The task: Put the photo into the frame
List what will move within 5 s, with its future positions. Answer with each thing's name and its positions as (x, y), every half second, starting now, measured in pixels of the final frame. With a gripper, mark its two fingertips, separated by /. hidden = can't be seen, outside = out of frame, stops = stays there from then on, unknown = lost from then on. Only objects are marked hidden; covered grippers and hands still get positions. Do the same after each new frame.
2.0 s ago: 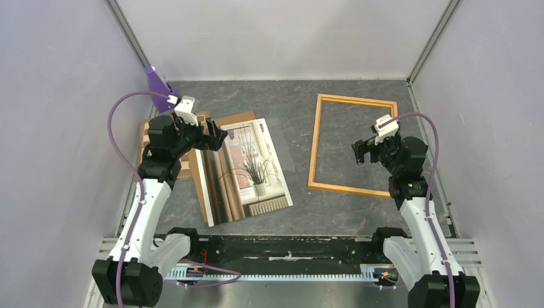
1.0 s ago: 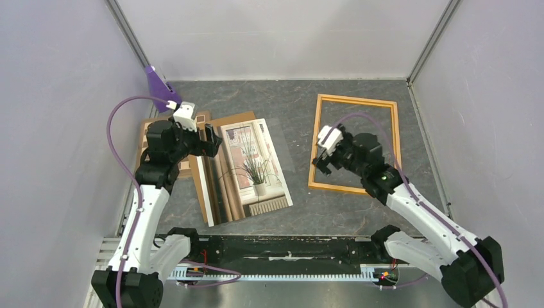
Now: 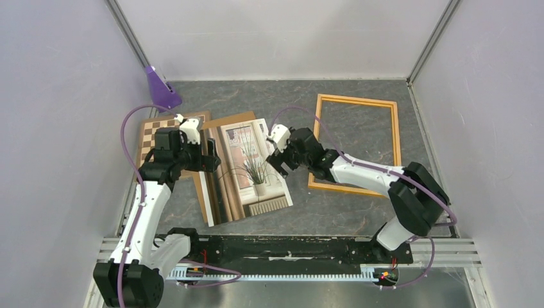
robot's left gripper: (197, 158)/(219, 160) (196, 159)/(218, 161) (193, 159)/(215, 160) (187, 170)/(209, 167) (185, 175)/(206, 171) (187, 178)/(208, 175) (183, 174)/(204, 173) (184, 174)/(204, 172) (185, 175)/(205, 172) (191, 177)/(210, 173) (200, 173)/(219, 169)
robot's right gripper: (275, 166)/(289, 146) (279, 168)/(295, 156) (275, 169)/(291, 158) (271, 171)/(286, 161) (267, 174)/(281, 164) (262, 180)/(276, 169) (268, 178)/(282, 164) (270, 179)/(284, 164) (271, 179)/(284, 164) (274, 179)/(288, 164) (277, 177)/(291, 162)

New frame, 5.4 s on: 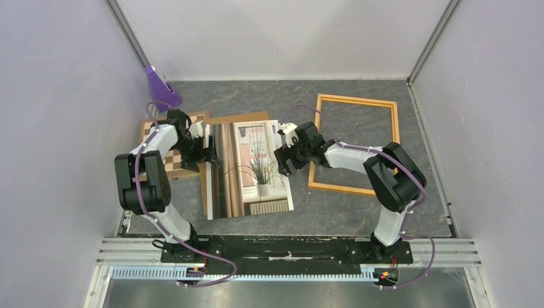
robot's left gripper: (200, 170)/(219, 166) (197, 165)/(217, 161) (198, 167)/(217, 163) (193, 165)/(214, 163) (191, 177)/(210, 180) (191, 183)/(209, 187) (193, 187)/(210, 191) (194, 189)/(210, 194) (191, 194)/(206, 199) (197, 200)/(206, 204) (196, 203)/(206, 207)
robot's right gripper: (279, 171)/(294, 159) (271, 165)/(286, 154) (269, 165)/(283, 155) (275, 174)/(289, 160) (276, 198)/(285, 179) (278, 203)/(286, 183) (279, 208)/(285, 188) stops

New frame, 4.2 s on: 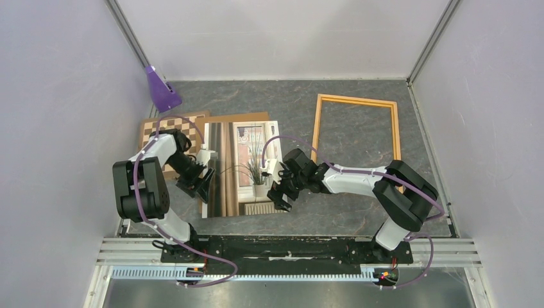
robot's left gripper: (195, 197)/(207, 202) (197, 201)/(206, 204) (194, 203)/(205, 208) (194, 205)/(205, 210) (192, 205)/(204, 210) (189, 203)/(201, 207) (194, 206)/(202, 208) (195, 201)/(200, 202) (198, 196)/(202, 196) (196, 195)/(201, 195) (196, 192)/(201, 191)

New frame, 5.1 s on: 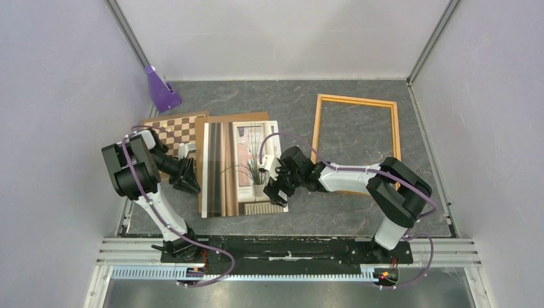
clear plastic sheet: (242, 168) (242, 168) (242, 168) (242, 167) (242, 164) (241, 155) (244, 141) (255, 137) (266, 132) (278, 125) (287, 122)
robot's left gripper: (196, 193)/(200, 191) (195, 192)/(201, 189) (195, 192)/(201, 189) (196, 192)/(199, 190) (197, 188)/(197, 188) (193, 174)/(193, 174) (202, 146)/(202, 146) (222, 126)/(222, 126) (250, 134)/(250, 134) (261, 131)/(261, 131) (269, 113)/(269, 113)
robot's right gripper: (271, 202)/(277, 183) (270, 202)/(277, 182) (270, 202)/(277, 182) (270, 202)/(277, 182) (270, 202)/(277, 182) (271, 193)/(279, 171) (269, 152)/(285, 132) (279, 124)/(301, 110) (289, 101)/(311, 93) (307, 96)/(328, 95) (327, 99)/(347, 99)

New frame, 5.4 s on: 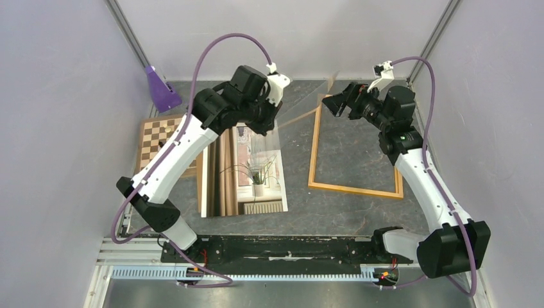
clear plastic sheet: (291, 126) (303, 134) (319, 138) (329, 142) (339, 145) (345, 148) (349, 148) (352, 146) (354, 142) stops
robot's left gripper: (274, 127)/(274, 127) (290, 144)/(290, 144) (305, 150)/(305, 150) (313, 154)/(313, 154) (326, 168)/(328, 170) (334, 177)/(336, 179) (337, 178)/(348, 190) (338, 173)/(352, 189) (323, 148)/(338, 162) (322, 144)/(335, 157) (319, 142)/(332, 155)
robot's right gripper: (324, 99)/(342, 98) (322, 100)/(337, 104) (325, 111)/(341, 116) (330, 119)/(345, 124) (345, 126)/(354, 129) (357, 133)/(360, 134) (365, 135)/(366, 135) (378, 128)/(378, 128) (387, 126)/(387, 126) (389, 126)/(389, 126) (391, 120)/(391, 120)

